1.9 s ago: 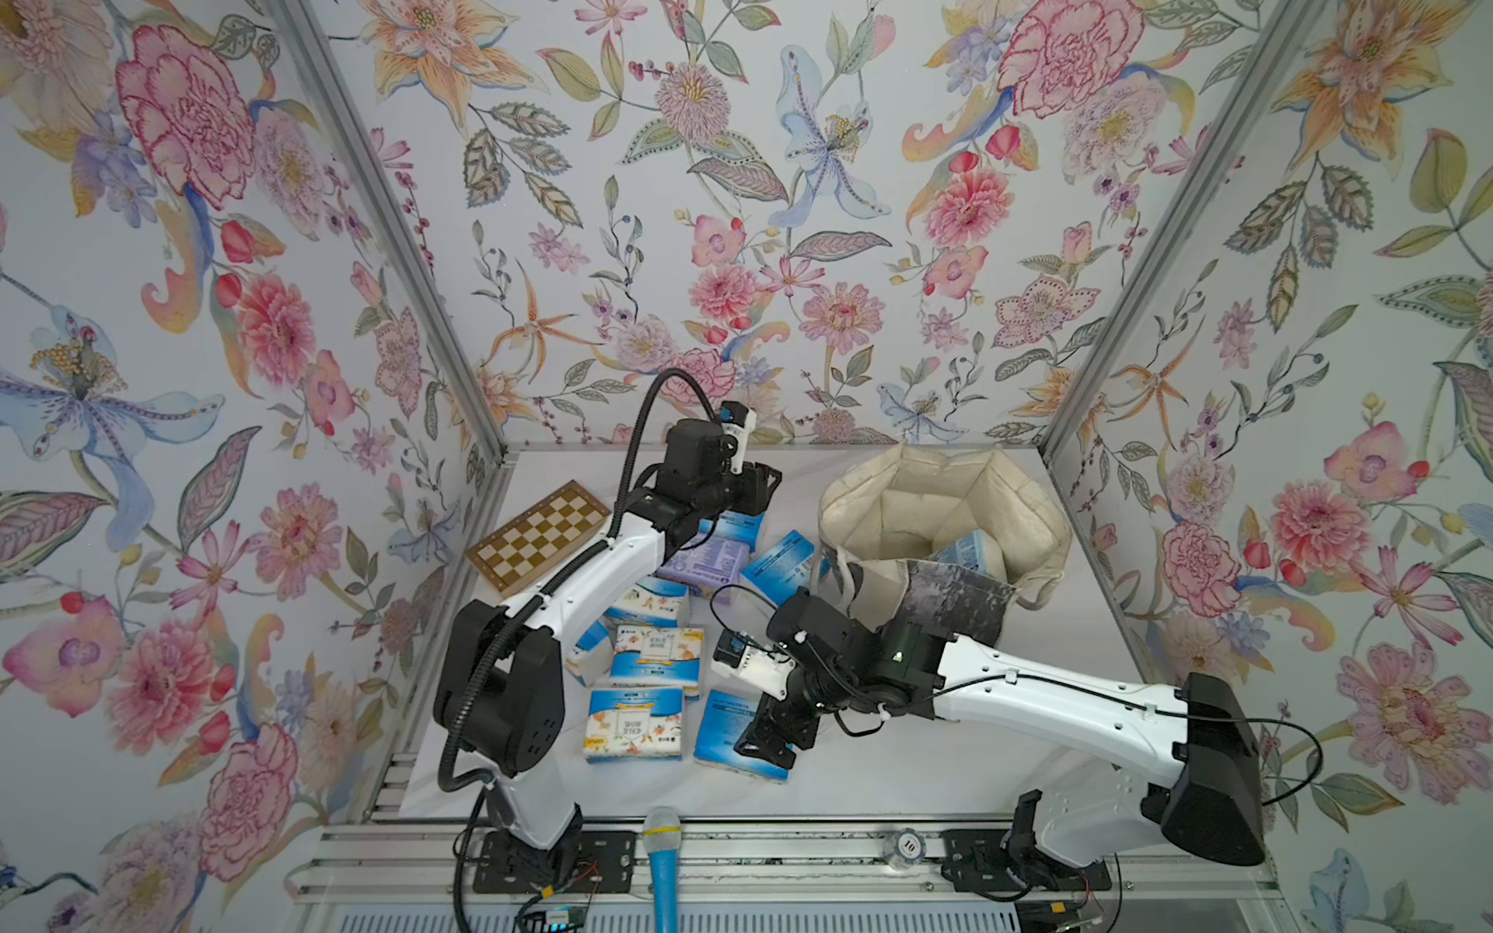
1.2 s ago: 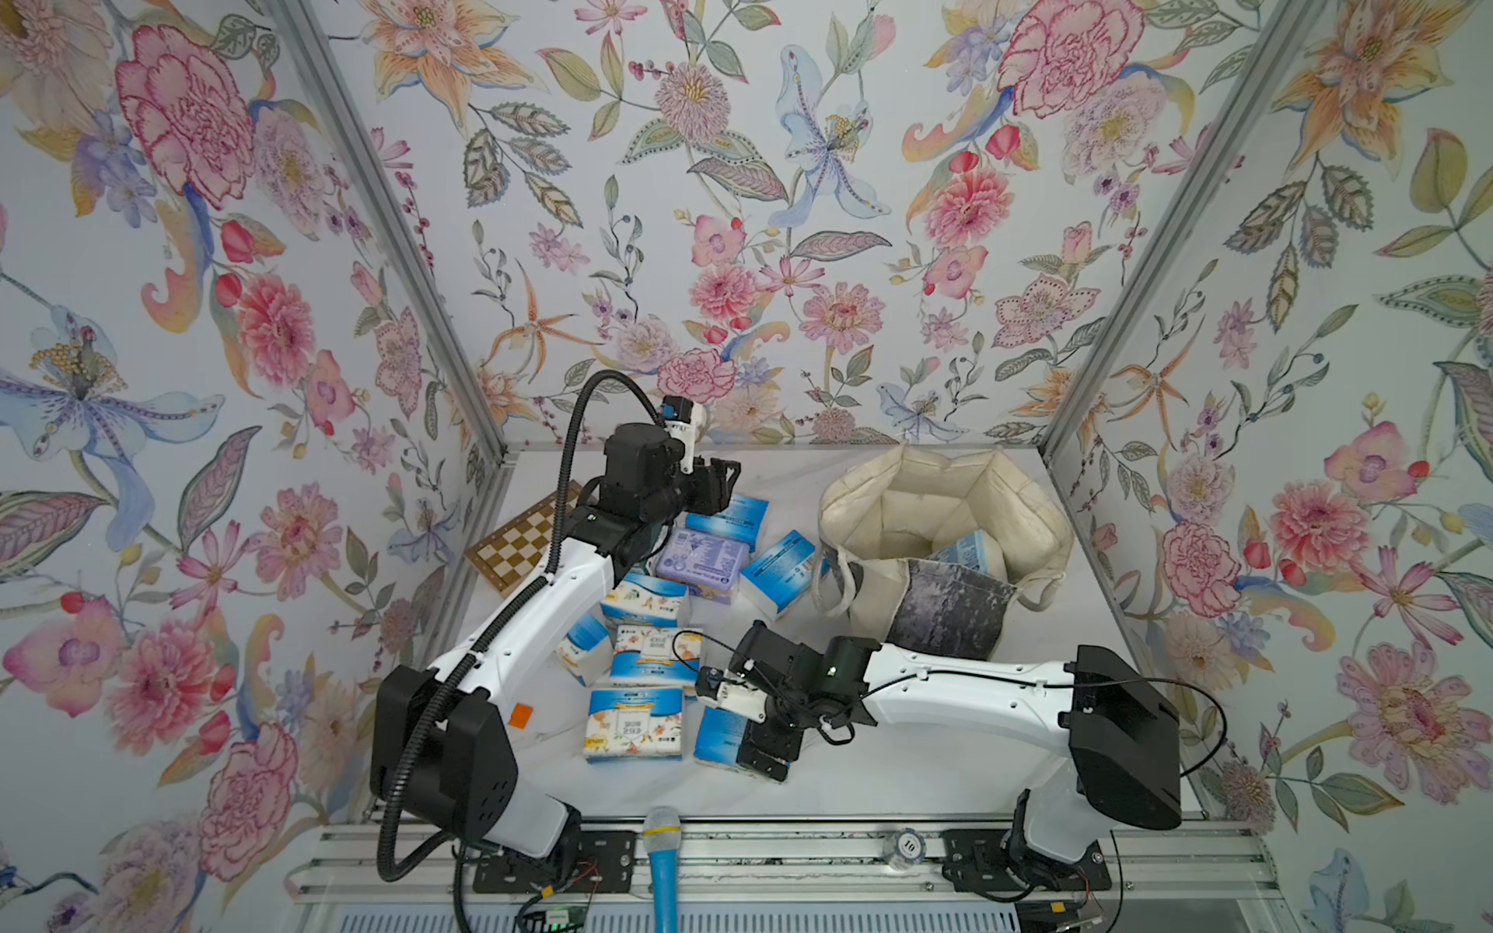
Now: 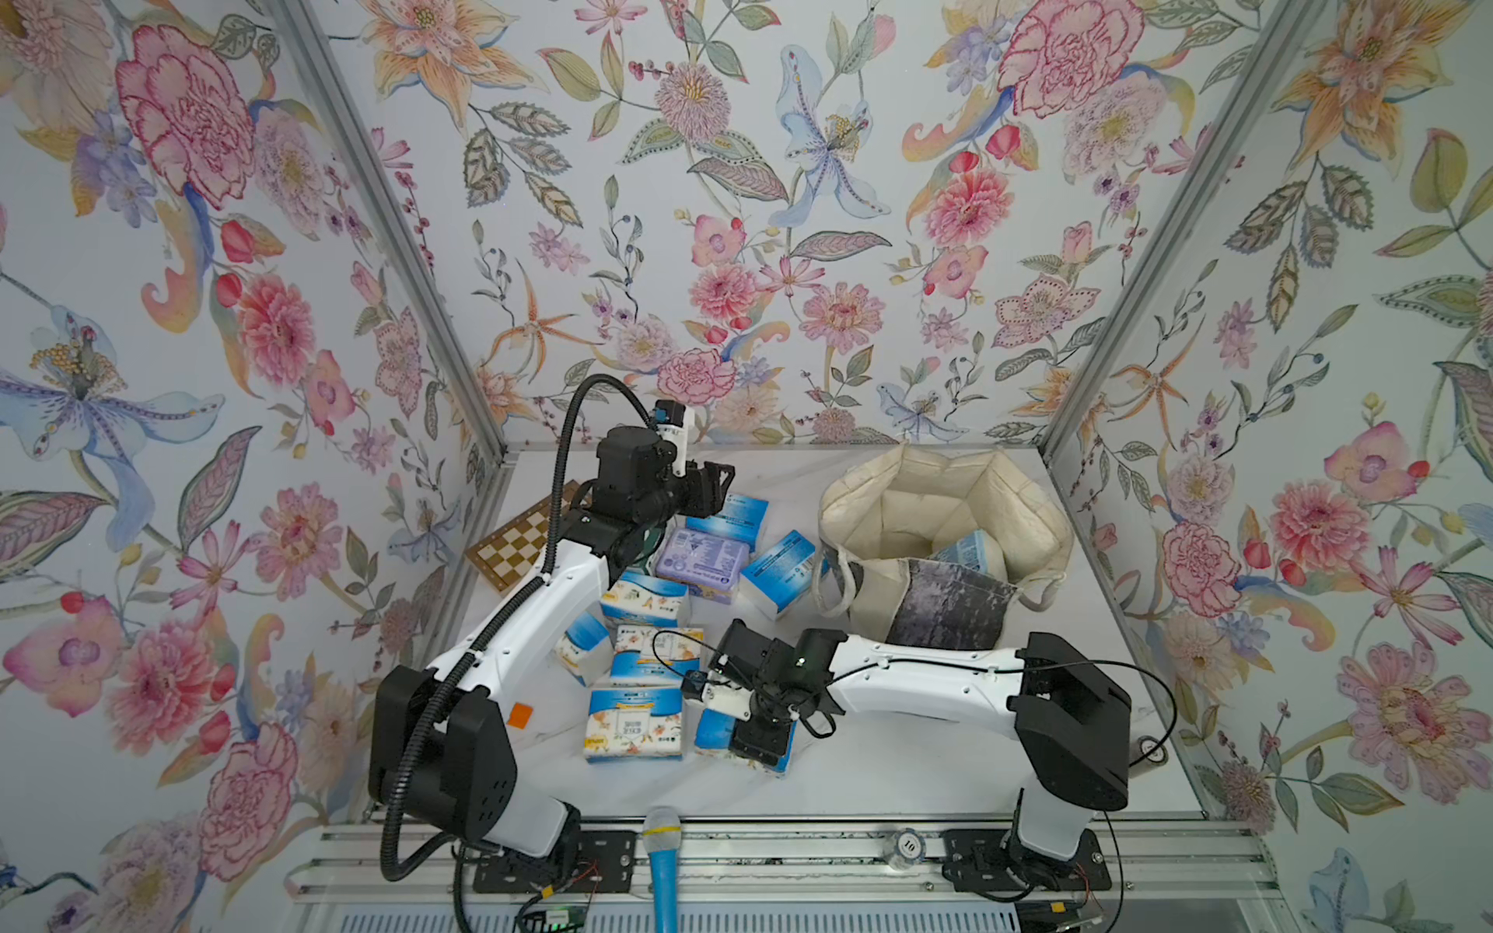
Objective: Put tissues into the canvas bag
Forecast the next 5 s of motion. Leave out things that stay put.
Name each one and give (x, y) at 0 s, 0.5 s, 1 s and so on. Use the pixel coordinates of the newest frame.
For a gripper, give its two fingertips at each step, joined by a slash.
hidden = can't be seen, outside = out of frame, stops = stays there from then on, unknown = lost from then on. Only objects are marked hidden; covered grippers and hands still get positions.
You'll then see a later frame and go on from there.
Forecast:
blue tissue pack: (744, 735) (816, 535) (950, 476) (956, 517) (922, 525) (900, 536) stops
robot's left gripper: (699, 467)/(733, 471) (698, 467)/(736, 471) (770, 447)/(814, 461) (793, 443)/(835, 459) (810, 451)/(851, 471) (816, 457)/(858, 483) (801, 467)/(843, 492) (783, 471)/(827, 497) (768, 477)/(816, 503) (749, 472)/(801, 498) (742, 502)/(790, 532)
robot's right gripper: (736, 749)/(746, 706) (781, 561)/(814, 519) (949, 481)/(1000, 477) (936, 517)/(979, 520) (902, 531)/(942, 535) (897, 518)/(947, 523) (1020, 496)/(1083, 514) (1050, 545)/(1103, 572) (1060, 548)/(1076, 558) (1063, 538)/(1063, 538) (1060, 535)/(1062, 536)

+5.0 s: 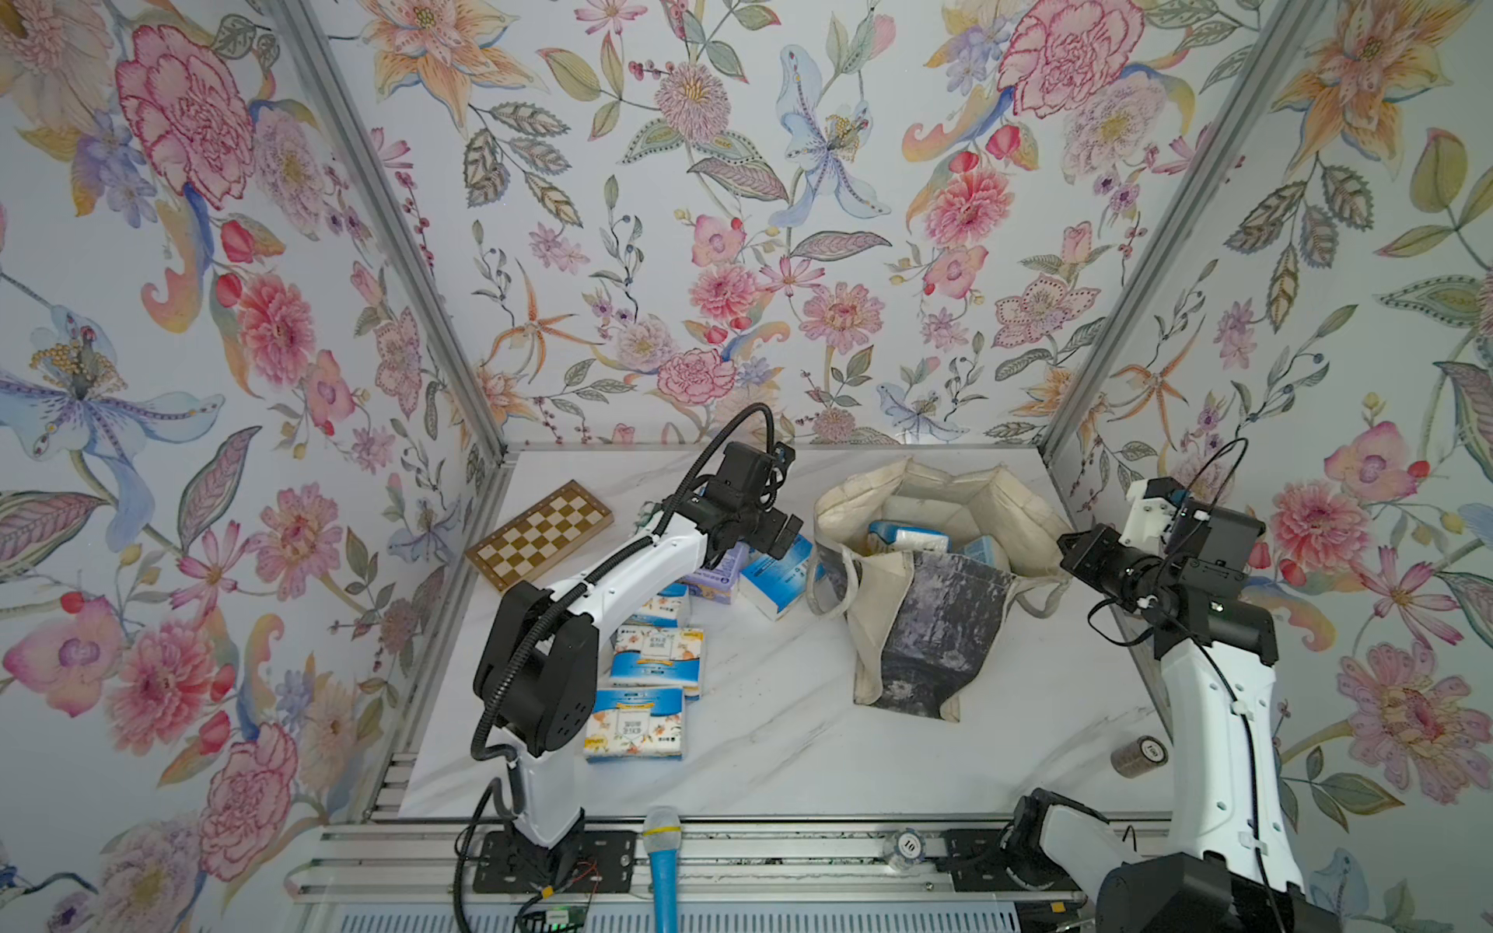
blue tissue pack: (779, 571) (779, 571) (779, 572) (779, 573) (779, 576) (781, 574) (781, 540) (795, 433) (829, 438) (869, 491) (903, 540)
robot's left gripper: (743, 499)/(791, 529) (743, 527)/(788, 558) (762, 556)/(795, 580) (758, 558)/(797, 591) (763, 565)/(799, 598) (766, 571)/(791, 594) (765, 563)/(783, 578) (748, 422)/(773, 433) (881, 450)/(901, 468) (899, 507)/(916, 524) (878, 516)/(914, 552)
robot's right gripper: (1060, 535)/(1062, 536) (1062, 533)/(1062, 533) (1063, 533)/(1063, 533) (1063, 533)/(1063, 533) (1062, 534)/(1062, 534) (1062, 533)/(1063, 533) (1062, 534)/(1062, 534) (1061, 533)/(1062, 533) (1038, 530)/(1038, 530) (989, 515)/(989, 515) (945, 555)/(945, 555)

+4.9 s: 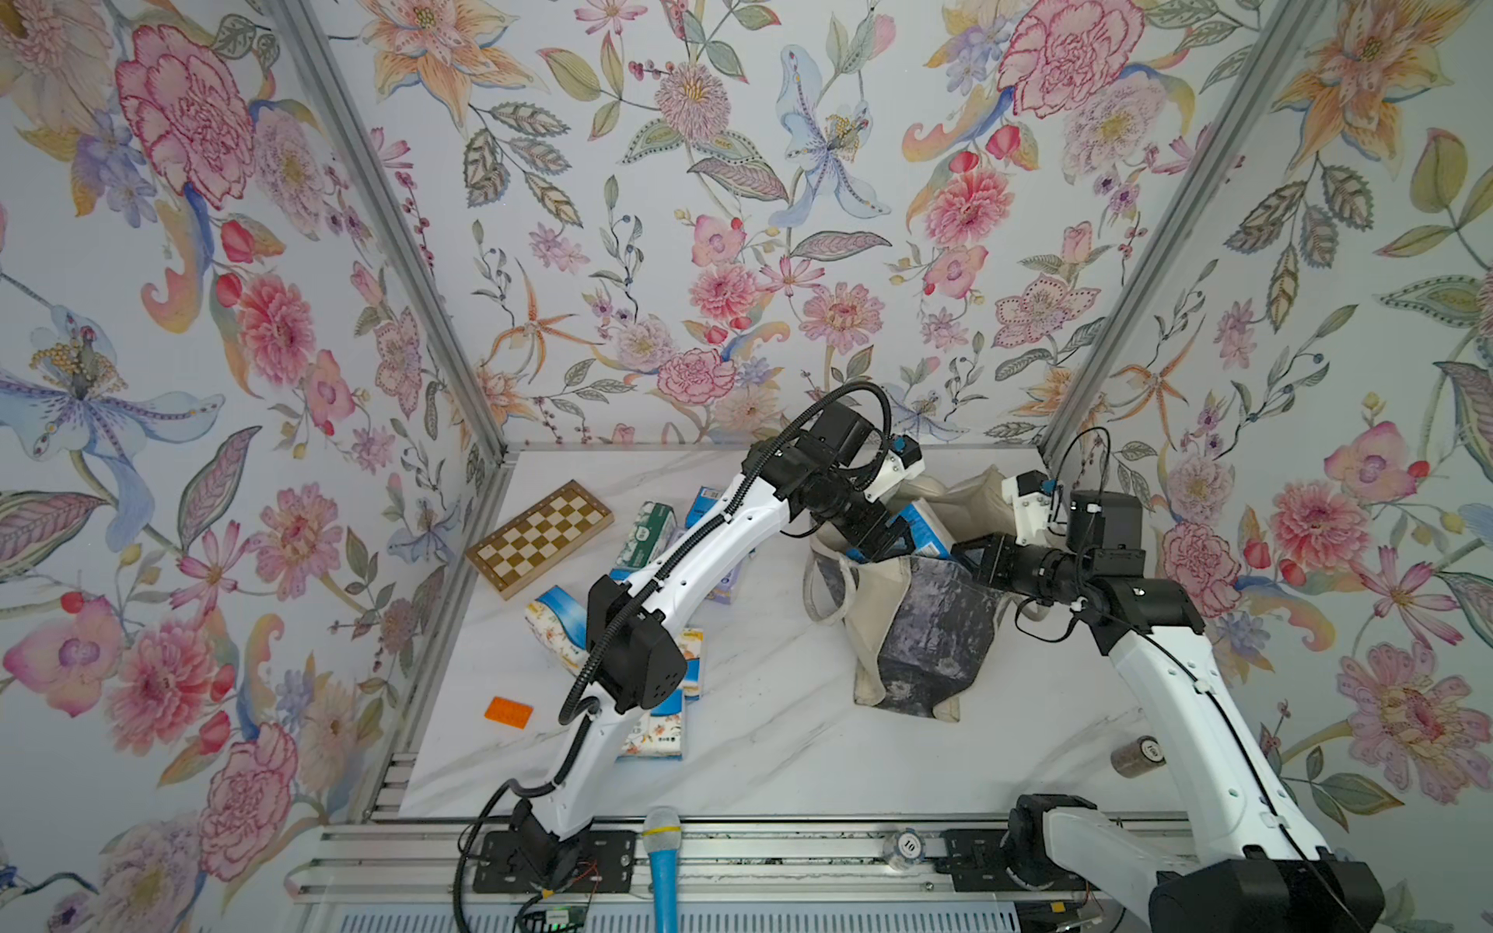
robot's left gripper: (879, 517)/(913, 551) (875, 506)/(900, 528) (756, 460)/(794, 477) (615, 446)/(668, 449) (573, 465)/(630, 460) (562, 474)/(620, 468) stops
robot's right gripper: (953, 547)/(953, 547) (936, 578)/(936, 578) (947, 540)/(963, 538) (788, 595)/(805, 565) (665, 742)/(674, 680) (646, 754)/(650, 689) stops

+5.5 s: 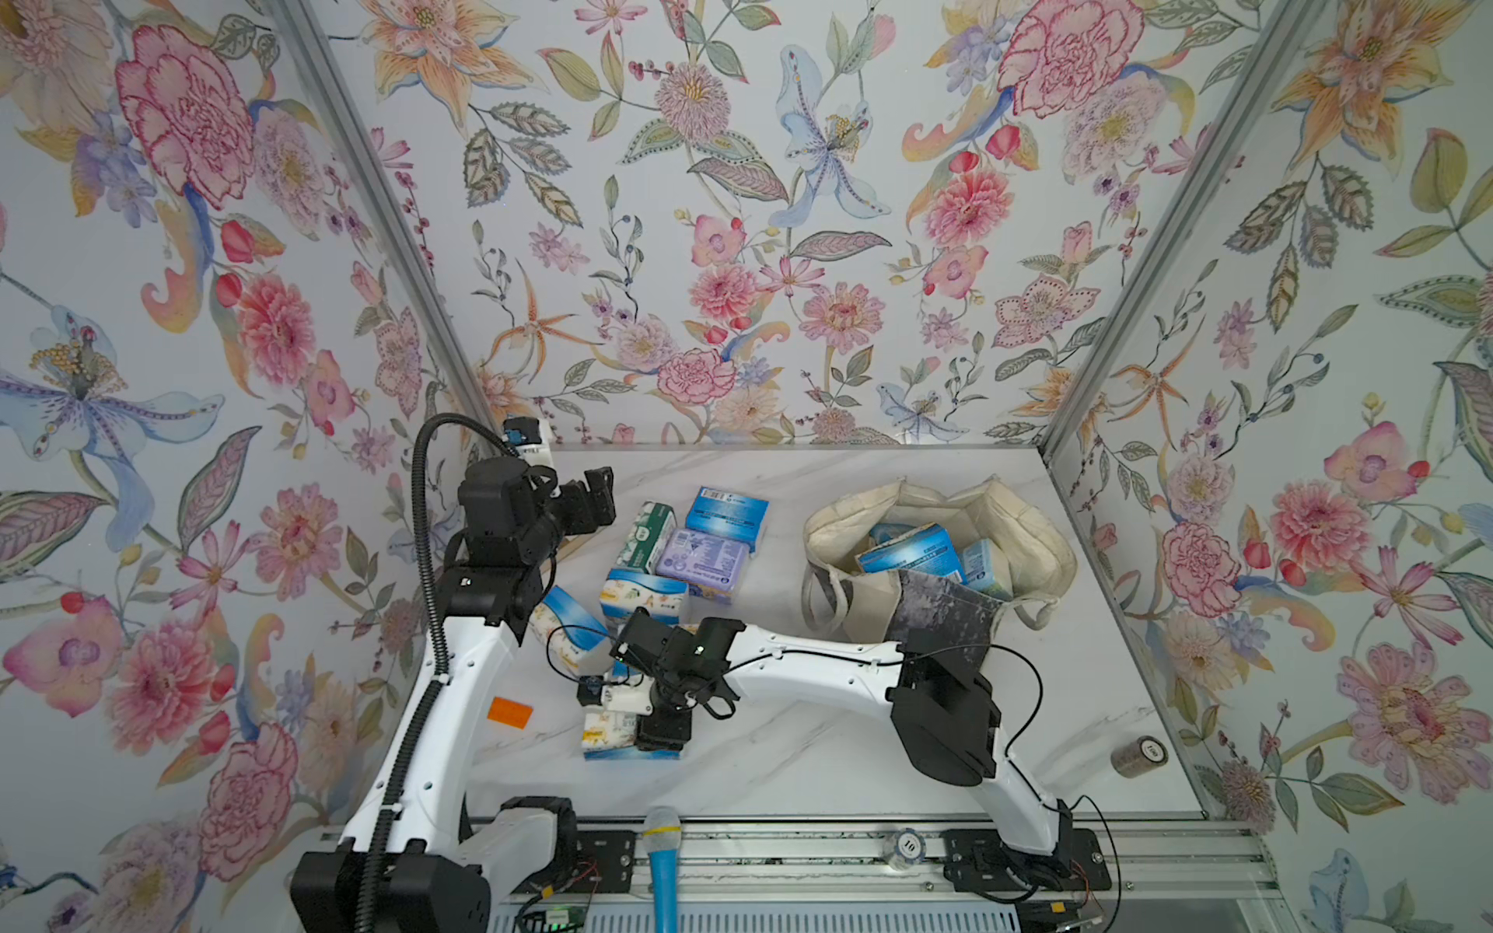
blue tissue pack: (898, 543) (898, 543) (898, 543) (898, 543) (898, 543) (898, 543) (894, 543) (892, 542) (887, 530) (865, 522) (859, 524)
blue tissue pack: (910, 557) (910, 557) (910, 557) (910, 555) (905, 558) (903, 560) (899, 562) (898, 560) (894, 547) (870, 548) (860, 556)
white, blue and orange tissue pack: (632, 723) (751, 639) (916, 546) (970, 527) (957, 542) (952, 550) (939, 554) (930, 548) (920, 526) (885, 531) (877, 545)
beige canvas bag: (933, 590) (933, 590) (933, 590) (931, 590) (926, 592) (924, 592) (920, 591) (915, 585) (912, 572) (901, 564) (898, 564)
robot's left gripper: (554, 479)/(610, 472) (558, 483)/(613, 476) (653, 477)/(703, 483) (746, 448)/(793, 461) (795, 454)/(838, 478) (827, 457)/(869, 497) (853, 469)/(876, 495) (869, 482)/(870, 483) (861, 470)/(862, 470) (838, 467)/(839, 467) (820, 460)/(822, 461)
robot's right gripper: (640, 744)/(643, 703) (717, 597)/(736, 555) (933, 499)/(979, 487) (958, 541)/(1001, 538) (932, 569)/(972, 563) (941, 571)/(982, 566) (930, 576)/(969, 569) (913, 575)/(954, 568) (908, 544)/(951, 540) (887, 539)/(927, 534) (887, 580)/(936, 567)

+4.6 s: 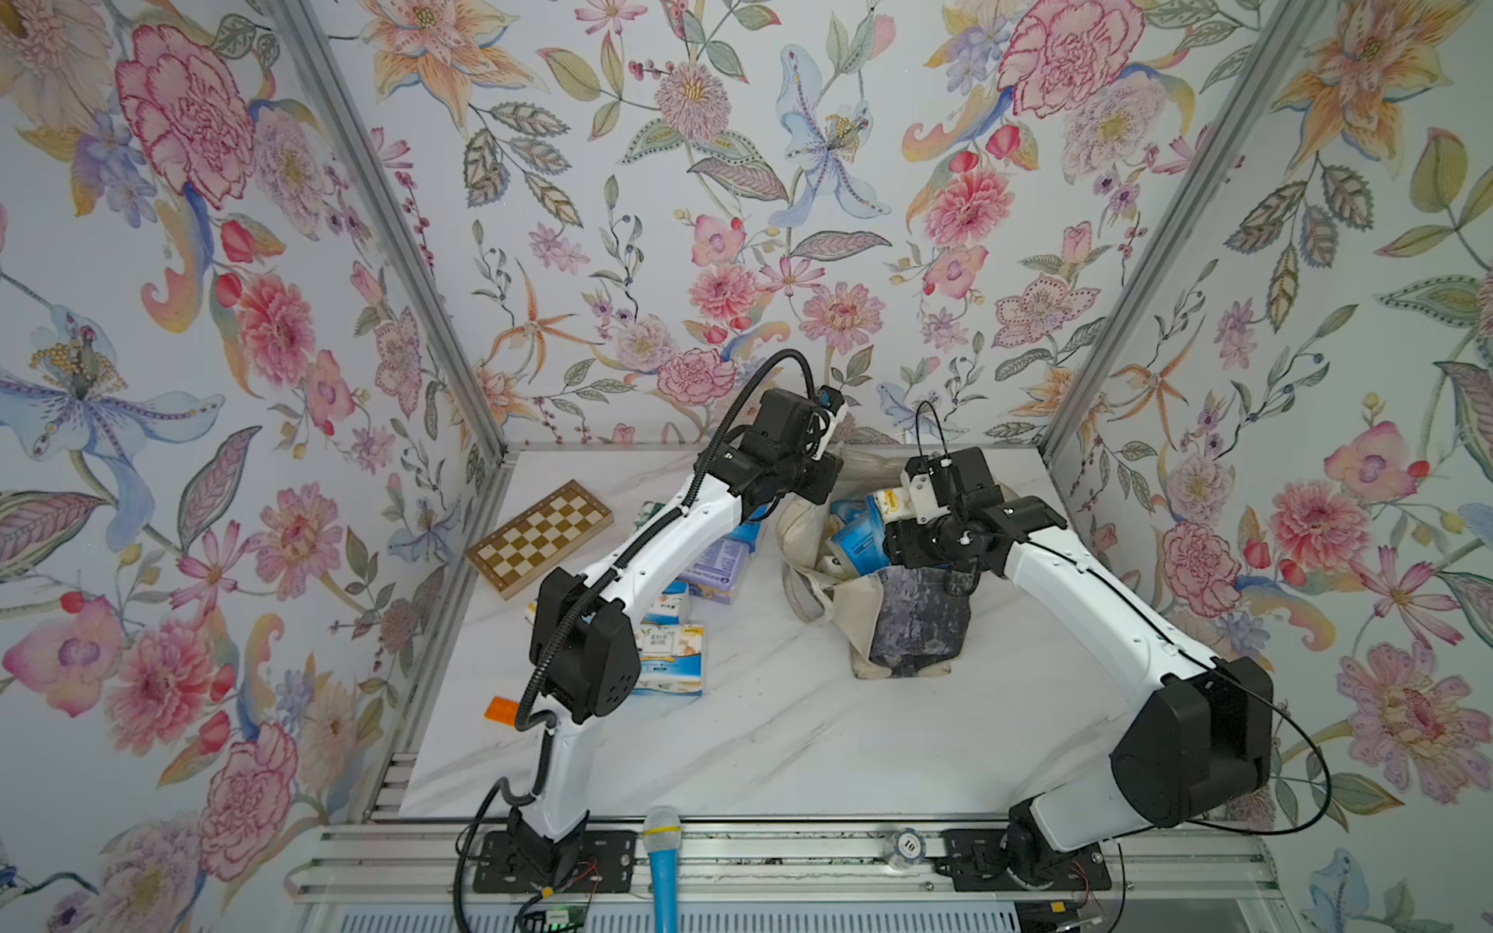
blue tissue pack: (861, 520) (858, 525) (858, 525) (858, 525) (858, 525) (858, 525) hidden (880, 553) stops
blue tissue pack: (865, 548) (858, 557) (863, 557) (863, 556) (863, 554) (863, 550) (891, 520) (882, 564) stops
white, blue and orange tissue pack: (877, 532) (877, 548) (887, 543) (888, 543) (890, 542) (891, 541) (924, 525) (924, 560) stops
beige canvas bag: (898, 562) (898, 564) (898, 564) (898, 564) (898, 564) (898, 564) (919, 564) (942, 581) stops
robot's left gripper: (830, 465)/(831, 465) (821, 461)/(822, 461) (821, 462)/(822, 462) (817, 461)/(819, 462) (816, 462)/(817, 462) (805, 460)/(806, 460) (800, 484)/(802, 484) (831, 531)/(832, 531) (833, 535)/(834, 535) (829, 522)/(830, 522) (831, 522)/(832, 522)
robot's right gripper: (883, 545)/(923, 537) (883, 584)/(936, 569) (893, 551)/(948, 532) (872, 595)/(909, 570) (854, 601)/(886, 574) (905, 612)/(906, 612) (991, 573)/(991, 573) (1015, 583)/(1029, 580) (1039, 555)/(1083, 565) (1048, 564)/(1078, 586) (1050, 547)/(1073, 570)

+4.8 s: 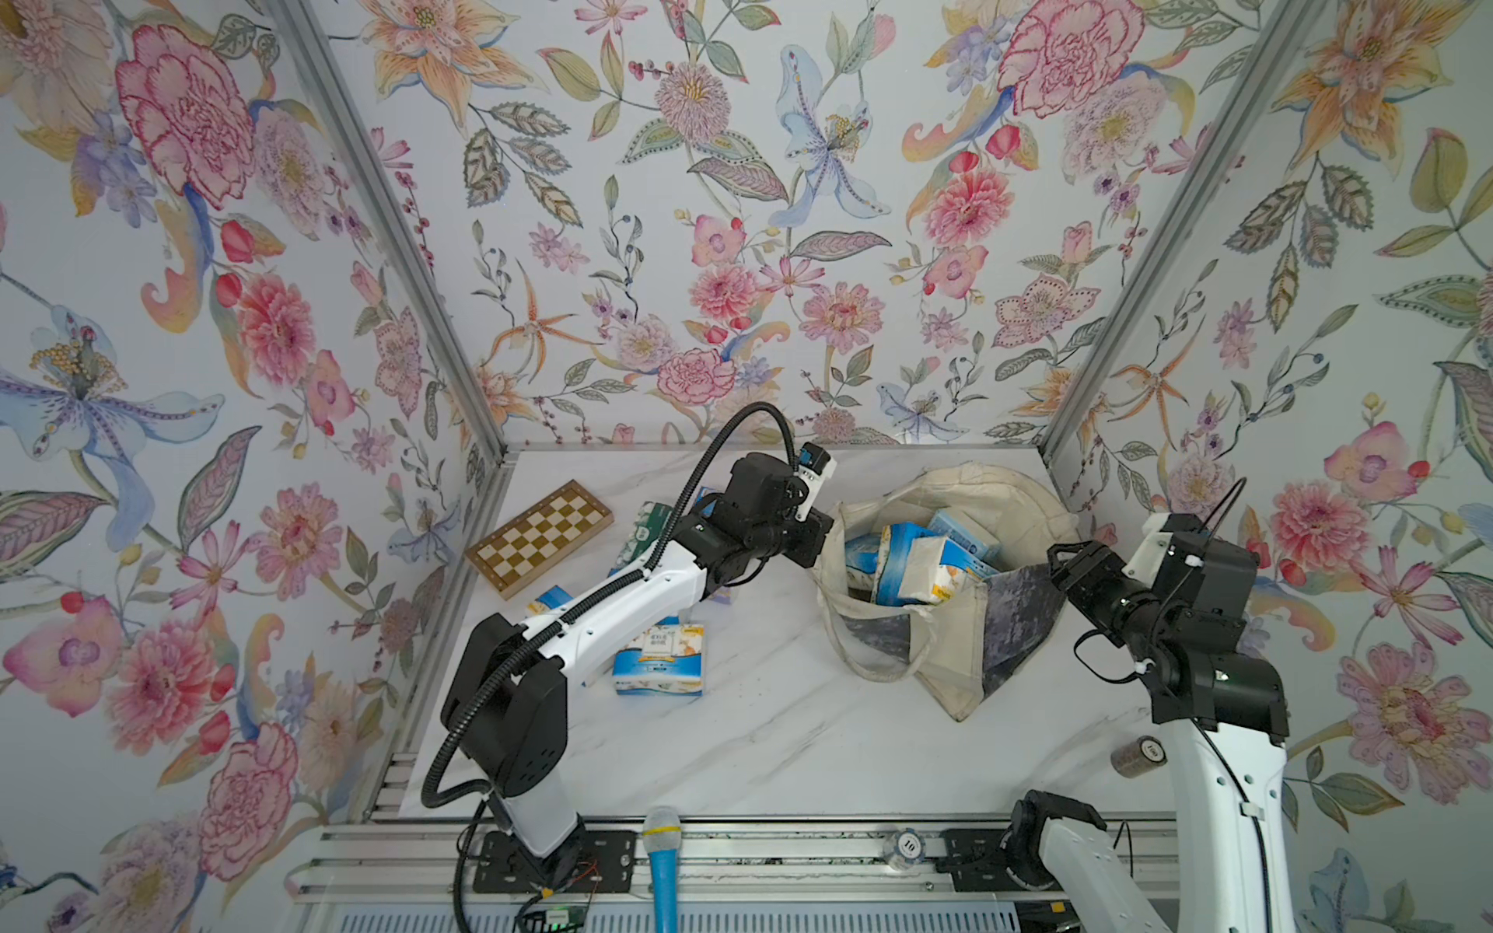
beige canvas bag: (947, 583) (949, 583) (948, 579) (936, 575) (931, 574) (929, 568) (926, 553) (925, 547) stops
pale blue tissue pack: (963, 534) (965, 534) (962, 530) (957, 529) (953, 529) (950, 527) (933, 512) (921, 505) stops
robot's left gripper: (830, 523)/(831, 523) (832, 523)/(832, 523) (798, 508)/(822, 525) (848, 410)/(881, 441) (882, 468)/(910, 506) (888, 478)/(888, 479) (829, 461)/(830, 462) (846, 514)/(847, 515) (855, 507)/(856, 507) (846, 491)/(847, 491) (839, 488)/(840, 489)
robot's right gripper: (1052, 547)/(1076, 571) (1047, 550)/(1068, 574) (1057, 562)/(1057, 562) (1037, 557)/(1037, 558) (1015, 550)/(1016, 550) (1014, 549)/(1015, 549) (1035, 507)/(1036, 507) (1054, 510)/(1058, 511) (956, 448)/(979, 440) (862, 546)/(873, 545) (911, 565)/(921, 566)

